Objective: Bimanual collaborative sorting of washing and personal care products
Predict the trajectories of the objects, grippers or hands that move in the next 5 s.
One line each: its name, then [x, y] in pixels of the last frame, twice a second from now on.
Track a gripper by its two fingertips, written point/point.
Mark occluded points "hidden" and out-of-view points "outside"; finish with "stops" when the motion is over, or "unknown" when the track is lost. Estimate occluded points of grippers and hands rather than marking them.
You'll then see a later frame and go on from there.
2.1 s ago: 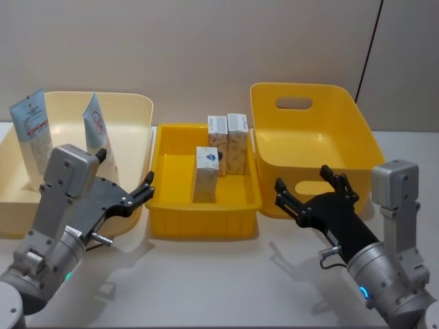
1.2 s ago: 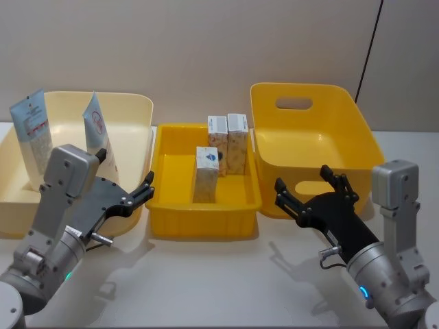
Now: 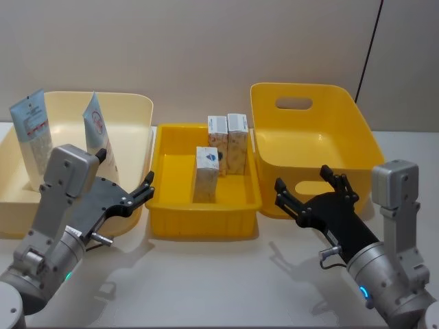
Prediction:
robot's right gripper: [280, 180]/[325, 167] [273, 178]/[317, 163] [250, 169]/[293, 150] [225, 173]/[268, 158] [211, 169]/[255, 158] [196, 174]/[239, 161] [190, 177]/[231, 163] [187, 173]/[228, 160] [190, 168]/[230, 155] [198, 163]/[222, 156] [202, 161]/[220, 156]

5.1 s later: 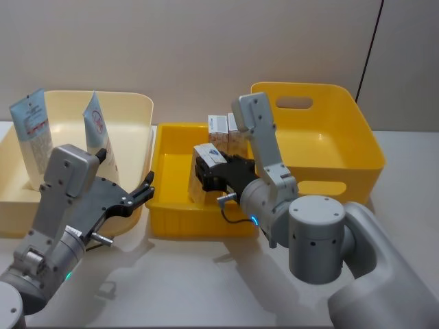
white carton with blue logo: [207, 173] [205, 138] [235, 81] [300, 46] [354, 60] [354, 89] [342, 119] [330, 149] [330, 170] [322, 178] [322, 178]
robot's left gripper: [102, 153]/[148, 176] [102, 153]/[148, 176] [102, 153]/[148, 176] [102, 153]/[148, 176] [102, 153]/[148, 176] [102, 153]/[148, 176] [102, 153]/[148, 176] [102, 153]/[148, 176] [102, 153]/[147, 175] [99, 137]/[143, 163] [83, 136]/[125, 159]
robot's right gripper: [202, 159]/[220, 153] [199, 122]/[218, 116] [224, 62]/[245, 55] [293, 24]/[316, 17] [351, 46]/[374, 39] [372, 61]/[395, 54] [357, 65]/[379, 57] [328, 82]/[352, 71] [311, 93]/[354, 71] [308, 95]/[352, 72] [307, 96]/[351, 73]

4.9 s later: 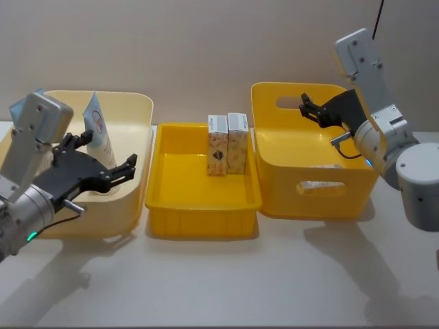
robot's left gripper: [88, 135]/[131, 159] [66, 140]/[109, 158] [60, 143]/[101, 158] [60, 141]/[100, 155] [67, 138]/[104, 152] [72, 137]/[108, 150] [81, 137]/[116, 151] [86, 135]/[121, 151] [86, 134]/[121, 151] [92, 136]/[117, 148] [96, 139]/[111, 146]

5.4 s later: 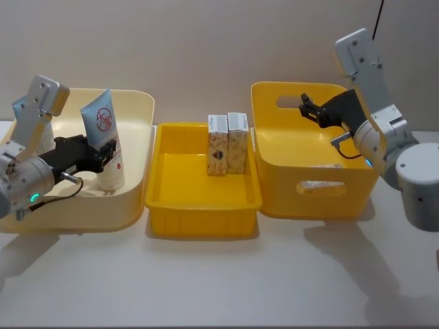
blue and white tube with red logo: [104, 141] [104, 141] [104, 141] [106, 124] [108, 95] [110, 67] [132, 49] [155, 30] [176, 19] [193, 27] [204, 34]
robot's left gripper: [98, 139]/[110, 145] [98, 139]/[109, 145] [98, 139]/[109, 145] [97, 137]/[109, 142] [94, 103]/[106, 110] [105, 66]/[117, 74] [132, 34]/[142, 44] [153, 22]/[163, 32] [173, 19]/[182, 29] [193, 25]/[201, 36] [204, 32]/[212, 42]
robot's right gripper: [307, 96]/[351, 73] [307, 96]/[351, 73] [307, 96]/[351, 73] [307, 96]/[351, 73] [307, 96]/[351, 73] [306, 96]/[350, 73] [283, 91]/[324, 64] [252, 86]/[290, 56] [254, 95]/[292, 65] [238, 96]/[276, 66] [221, 88]/[261, 59]

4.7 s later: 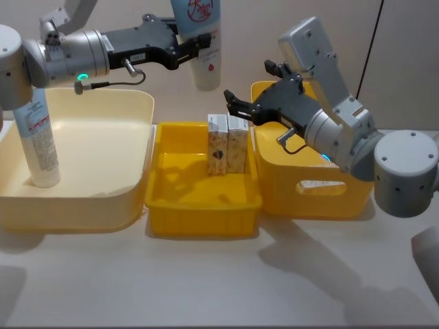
blue and white tube with red logo: [200, 31] [207, 37] stops
robot's left gripper: [199, 29]/[207, 39] [206, 33]/[213, 43] [208, 35]/[216, 45] stops
robot's right gripper: [229, 92]/[268, 63] [217, 85]/[257, 57] [210, 82]/[250, 54] [203, 85]/[243, 59] [194, 88]/[234, 63] [186, 87]/[225, 63] [183, 80]/[222, 55] [180, 74]/[216, 50] [184, 69]/[209, 52] stops

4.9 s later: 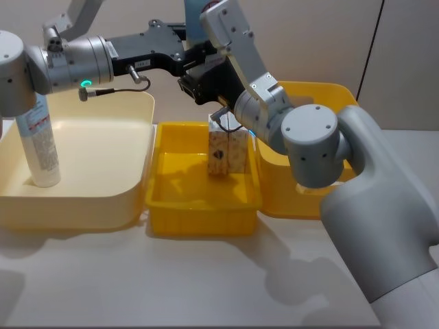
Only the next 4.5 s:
blue and white tube with red logo: [207, 38] [209, 38] [227, 36] [274, 35] [319, 34] [331, 92] [331, 124] [326, 121] stops
robot's left gripper: [207, 36]/[214, 46] [205, 31]/[221, 54] [200, 25]/[223, 58] stops
robot's right gripper: [183, 69]/[209, 51] [183, 68]/[209, 51] [200, 66]/[225, 48] [259, 65]/[285, 47] [303, 63]/[330, 47] [299, 72]/[335, 49] [297, 75]/[337, 51] [297, 75]/[336, 50] [314, 67]/[357, 41] [364, 87]/[413, 62]

